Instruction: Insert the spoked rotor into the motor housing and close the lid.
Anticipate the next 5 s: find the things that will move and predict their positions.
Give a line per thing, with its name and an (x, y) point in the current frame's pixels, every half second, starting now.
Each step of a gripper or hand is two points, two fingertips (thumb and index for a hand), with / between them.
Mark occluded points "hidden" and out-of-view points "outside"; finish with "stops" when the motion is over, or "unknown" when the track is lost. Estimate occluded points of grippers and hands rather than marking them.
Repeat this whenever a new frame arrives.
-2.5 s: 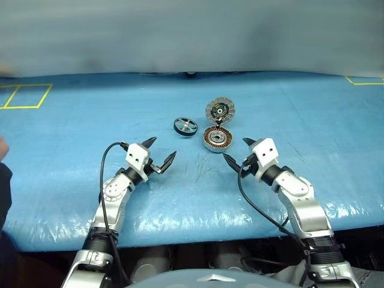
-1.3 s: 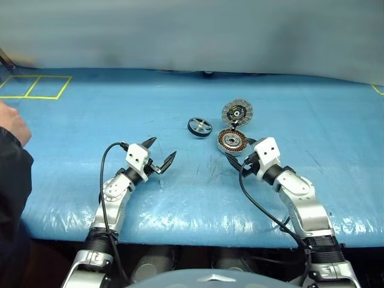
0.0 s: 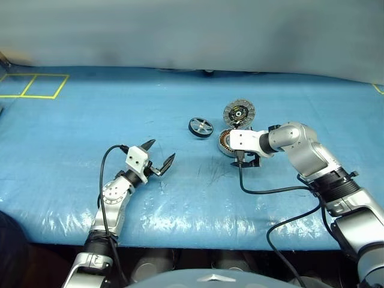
motor housing with copper coils: (233, 142) (234, 143) (231, 147) (222, 154) (222, 158) (223, 156) (216, 158) (205, 163) (194, 167) stops
round motor lid with circuit board: (239, 113) (240, 114) (232, 118) (211, 127) (209, 130) (215, 126) (212, 128) (199, 132) (186, 137) stops
right gripper: (233, 137)/(230, 164) (235, 138)/(233, 162) (232, 145)/(230, 163) (223, 154)/(219, 169) (223, 158)/(218, 172) (224, 156)/(216, 170) (216, 156)/(205, 169) (203, 157)/(190, 169) (191, 158)/(175, 169) (215, 149)/(197, 158) (238, 150)/(224, 155)

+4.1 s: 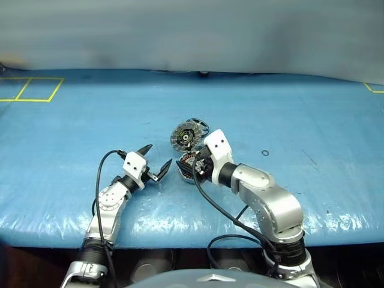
small dark ring washer: (265, 153) (264, 153) (263, 153) (263, 152) (231, 155) (202, 158) (191, 165) stops
left gripper: (152, 145)/(172, 158) (153, 145)/(173, 159) (154, 145)/(173, 160) (155, 145)/(174, 161) (158, 148)/(175, 165) (160, 151)/(176, 170) (161, 154)/(177, 173) stops
right gripper: (197, 148)/(176, 161) (220, 149)/(203, 157) (242, 150)/(230, 154) (260, 151)/(254, 151) (229, 153)/(225, 155) (202, 155)/(199, 160) (191, 161)/(188, 167) (192, 161)/(189, 167) stops

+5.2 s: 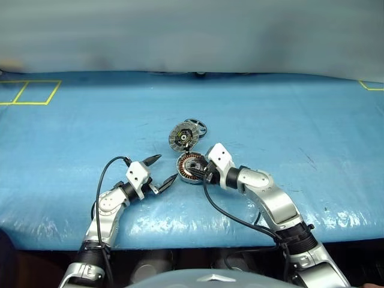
right gripper: (195, 158)/(187, 169) (193, 158)/(188, 166) (192, 158)/(191, 161) (192, 158)/(191, 161) (190, 161)/(189, 163) (193, 160)/(191, 163) (195, 160)/(194, 162) (209, 148)/(205, 152) (219, 132)/(213, 138) (213, 126)/(208, 131) (211, 127)/(206, 132)
human hand on the right: outside outside outside outside outside outside outside outside (330, 193)/(332, 184) (252, 93)/(241, 89) (184, 119)/(175, 122)

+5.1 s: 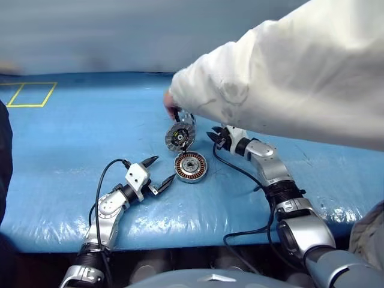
spoked rotor: (185, 116) (199, 179) (205, 207) (205, 205) (207, 205) (208, 205) (208, 205) (209, 205) (211, 205) (211, 207) (211, 209)
left gripper: (158, 156)/(176, 174) (158, 158)/(175, 176) (154, 158)/(171, 176) (151, 158)/(168, 176) (156, 160)/(171, 178) (160, 162)/(175, 181) (162, 164)/(177, 184) (165, 166)/(179, 187) (166, 168)/(180, 189) stops
right gripper: (212, 127)/(206, 132) (213, 129)/(208, 134) (220, 136)/(215, 141) (227, 146)/(221, 156) (218, 167)/(211, 184) (216, 180)/(208, 201) (218, 181)/(211, 202) (220, 182)/(213, 204) (217, 187)/(210, 208) (215, 195)/(209, 216) (214, 203)/(211, 216)
human hand on the right: (184, 114)/(175, 120) (194, 173)/(185, 180) (229, 156)/(217, 168) (377, 78)/(358, 65) outside outside outside outside outside outside outside

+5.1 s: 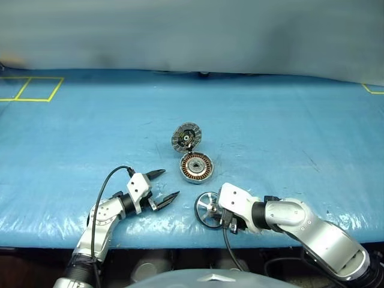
round motor lid with circuit board: (187, 137) (186, 137) (186, 137) (186, 137) (187, 138) (185, 138) (183, 139) (182, 139) (182, 138) (183, 138) (189, 148)
spoked rotor: (211, 210) (211, 189) (210, 164) (204, 162) (202, 162) (196, 164) stops
left gripper: (166, 170)/(179, 191) (168, 169)/(181, 191) (170, 167)/(183, 190) (169, 165)/(182, 188) (168, 165)/(181, 187) (167, 165)/(181, 187) (167, 164)/(180, 186) (167, 158)/(179, 177) (169, 143)/(177, 153) (172, 127)/(175, 130) (196, 138)/(197, 140)
right gripper: (214, 205)/(211, 215) (215, 184)/(211, 195) (216, 159)/(210, 169) (210, 157)/(205, 167) (208, 156)/(204, 167) (204, 154)/(197, 172) (196, 157)/(192, 167) (194, 163)/(192, 166) (196, 166)/(194, 169) (198, 169)/(197, 172) (213, 169)/(212, 171)

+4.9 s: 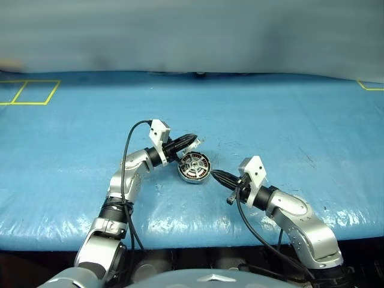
motor housing with copper coils: (194, 167) (195, 167) (194, 168) (194, 168) (193, 168) (192, 168) (192, 168) (191, 168) (191, 167) (189, 167) (186, 167)
round motor lid with circuit board: (188, 146) (195, 163) (194, 163) (194, 164) (192, 166) (191, 166) (193, 165) (192, 165) (191, 165) (189, 165) (186, 165)
left gripper: (196, 135)/(197, 137) (195, 157)/(196, 159) (172, 160)/(174, 162) (167, 172)/(168, 174) (169, 174)/(171, 176) (171, 177)/(172, 179) (171, 177)/(172, 179) (171, 177)/(172, 179) (171, 175)/(172, 177) (169, 173)/(170, 175) (169, 172)/(170, 174)
right gripper: (212, 170)/(211, 172) (220, 161)/(219, 163) (204, 156)/(202, 159) (198, 150)/(182, 170) (195, 154)/(183, 170) (194, 154)/(182, 170) (196, 152)/(186, 169) (195, 152)/(184, 169) (194, 152)/(183, 169) (191, 153)/(180, 169) (189, 153)/(178, 169)

